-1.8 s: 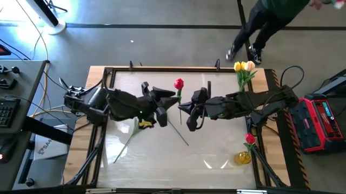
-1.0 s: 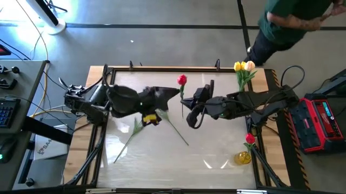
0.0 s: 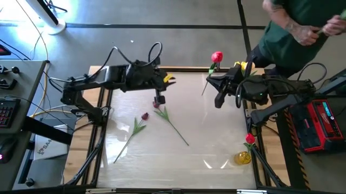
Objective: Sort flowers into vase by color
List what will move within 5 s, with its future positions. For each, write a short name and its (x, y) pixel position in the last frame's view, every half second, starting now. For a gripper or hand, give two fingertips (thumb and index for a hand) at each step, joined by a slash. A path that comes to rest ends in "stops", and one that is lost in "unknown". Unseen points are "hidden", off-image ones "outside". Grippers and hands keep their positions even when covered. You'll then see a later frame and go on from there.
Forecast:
red rose: (211, 72) (213, 72) (226, 75) (227, 83) (226, 87) (225, 88) (226, 92) (233, 89) (239, 91) (241, 106) (243, 114)
hand on the left: (321, 29)/(318, 36) (327, 27)/(328, 33) outside outside outside outside outside outside outside outside outside
robot's left gripper: (174, 78)/(174, 80) (173, 81)/(173, 84) (163, 79)/(163, 81) (150, 78)/(151, 81) (151, 78)/(152, 82) (151, 79)/(152, 83) stops
robot's right gripper: (207, 79)/(207, 79) (209, 78)/(209, 78) (222, 80)/(222, 80) (220, 94)/(220, 94) (220, 95)/(220, 95) (220, 96)/(220, 96) (220, 98)/(220, 98) (231, 96)/(231, 96) (235, 99)/(235, 99) (242, 117)/(242, 117) (245, 123)/(245, 123)

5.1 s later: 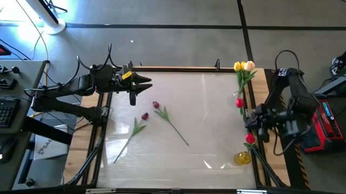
red rose: (243, 116) (248, 122) (250, 127) (251, 134) (253, 141) (252, 145) (250, 146) stops
red rose: (249, 146) (249, 146) (248, 147) (247, 149) (246, 151) (246, 152) stops
robot's left gripper: (151, 81)/(152, 85) (151, 81)/(152, 85) (151, 81)/(152, 85) (151, 81)/(152, 85) (151, 81)/(152, 85) (151, 81)/(152, 85) (151, 81)/(152, 85) (151, 81)/(152, 85) (151, 81)/(152, 85) (152, 79)/(153, 83) (160, 95)/(160, 98)
robot's right gripper: (246, 126)/(246, 126) (247, 133)/(247, 133) (250, 137)/(250, 137) (251, 140)/(251, 140) (252, 145)/(252, 145) (252, 154)/(252, 149) (260, 161)/(259, 157) (259, 145)/(256, 140) (241, 123)/(240, 118) (215, 110)/(217, 105) (192, 105)/(194, 101)

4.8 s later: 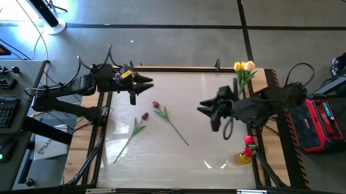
dark red tulip: (169, 121) (169, 121) (169, 121) (169, 122) (166, 116) (162, 105) (166, 102) (171, 99) (175, 95) (177, 94) (180, 91)
robot's left gripper: (153, 81)/(154, 85) (157, 109)/(157, 113) (168, 119)/(167, 122) (169, 123)/(168, 125) (169, 123)/(168, 123) (164, 108)/(164, 108) (171, 95)/(171, 95) (175, 90)/(175, 90) (179, 105)/(179, 105) (181, 103)/(181, 103) (183, 104)/(183, 104)
robot's right gripper: (199, 108)/(201, 104) (192, 97)/(195, 93) (192, 98)/(194, 94) (192, 100)/(195, 96) (192, 98)/(194, 95) (198, 94)/(201, 90) (198, 101)/(201, 97) (192, 105)/(193, 101) (187, 106)/(188, 102) (178, 118)/(178, 114) (180, 110)/(180, 110)

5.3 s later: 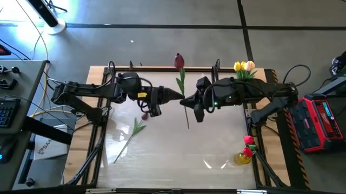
red rose: (248, 147) (248, 147) (248, 147) (248, 147) (248, 147) (248, 147) (248, 147) (247, 147) (246, 148) (251, 152) (256, 152)
red rose: (247, 154) (247, 154) (247, 154) (247, 154) (247, 154) (247, 154) (247, 154) (247, 154) (249, 155) (252, 158) (251, 157)
dark red tulip: (183, 89) (203, 67) (210, 69) (217, 70) (237, 76) (248, 90) (252, 111) (253, 130) (252, 131) (258, 130) (266, 131)
yellow glass vase: (243, 158) (243, 158) (243, 158) (243, 158) (243, 158) (243, 158) (243, 158) (243, 158) (244, 159) (248, 164) (248, 164)
robot's left gripper: (183, 100)/(184, 100) (181, 82)/(182, 88) (181, 78)/(180, 84) (176, 80)/(175, 87) stops
robot's right gripper: (181, 101)/(181, 101) (198, 81)/(198, 81) (208, 76)/(208, 76) (213, 81)/(213, 81) (232, 85)/(232, 85) (240, 101)/(240, 101) (241, 119)/(241, 119) (250, 135)/(250, 135) (247, 139)/(247, 139) (252, 138)/(252, 138) (260, 135)/(260, 135)

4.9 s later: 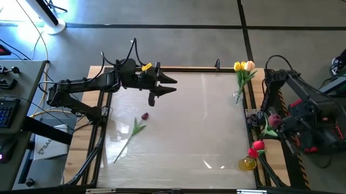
dark red tulip: (267, 129) (263, 137) (273, 147) (278, 154) (275, 155) (273, 156) (267, 156) (263, 159) (256, 160) stops
robot's right gripper: (260, 137)/(260, 137) (261, 141)/(261, 141) (269, 155)/(269, 155) (270, 161)/(270, 161) (262, 159)/(262, 159) (264, 161)/(264, 161) (261, 160)/(261, 160) (263, 165)/(260, 161) (274, 169)/(269, 162) (285, 167)/(279, 161) (287, 159)/(281, 152)

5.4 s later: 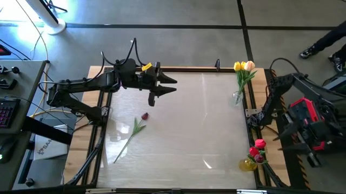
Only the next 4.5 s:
dark red tulip: (133, 135) (133, 135) (133, 135) (133, 135) (133, 135) (133, 135) (133, 135) (133, 135) (133, 135) (144, 131)
robot's left gripper: (177, 83)/(176, 89) (177, 82)/(176, 89) (177, 82)/(177, 88) (178, 81)/(178, 85) (169, 89)/(172, 92) (151, 101)/(154, 104) (140, 118)/(144, 120) (139, 121)/(143, 124) (140, 122)/(142, 124) (153, 120)/(153, 120)
robot's right gripper: (279, 148)/(274, 140) (262, 125)/(261, 118) (250, 106)/(251, 100) (241, 110)/(240, 103) (231, 108)/(231, 101) (224, 111)/(223, 105) (219, 108)/(220, 103) stops

